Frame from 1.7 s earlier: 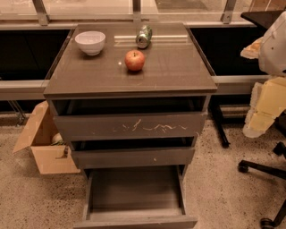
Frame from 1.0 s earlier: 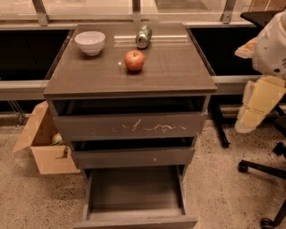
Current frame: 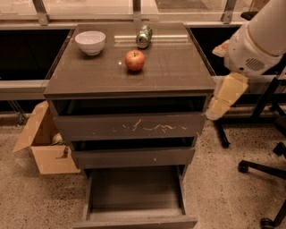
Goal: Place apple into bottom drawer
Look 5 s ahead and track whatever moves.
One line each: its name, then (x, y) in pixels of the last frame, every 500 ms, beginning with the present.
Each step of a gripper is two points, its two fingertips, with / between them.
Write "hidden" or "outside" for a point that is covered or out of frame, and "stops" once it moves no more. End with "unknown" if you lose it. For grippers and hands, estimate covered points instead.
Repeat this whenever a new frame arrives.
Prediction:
red apple: (135, 60) (135, 60) (135, 60) (135, 60) (135, 60) (135, 60) (135, 60) (135, 60) (135, 59) (133, 58) (130, 48)
robot gripper: (210, 117)/(214, 51) (181, 101)/(188, 45) (151, 85)/(162, 39) (151, 84)/(161, 38) (146, 80)/(156, 36) (140, 75)/(151, 35) (135, 74)/(148, 38) (131, 72)/(145, 41) (129, 68)/(139, 46) (128, 65)/(134, 49) (126, 57)/(131, 37)

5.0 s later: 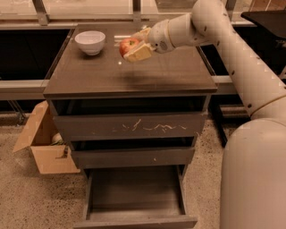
red apple: (130, 48) (129, 52) (130, 63) (133, 78) (135, 93) (136, 97) (148, 117) (160, 136) (162, 148) (164, 159) (160, 174)
robot gripper: (126, 57)/(131, 37) (125, 62)/(129, 40) (126, 74)/(130, 51) (130, 90)/(131, 65) (133, 106)/(133, 79) (134, 110)/(133, 83) (147, 130)/(145, 102) (159, 150)/(156, 122) (161, 161)/(159, 134) (163, 172)/(161, 145) (158, 186)/(159, 162)

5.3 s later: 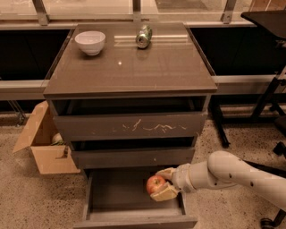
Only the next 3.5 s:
red apple: (156, 186) (158, 186) (164, 188) (165, 190) (167, 192) (167, 193) (166, 193) (165, 192)
robot gripper: (152, 196)/(156, 174) (154, 197)/(158, 175) (160, 198)/(164, 178) (161, 199)/(165, 181) (163, 201)/(166, 183) (164, 201)/(167, 185) (163, 199)/(166, 184) (162, 198)/(165, 183)

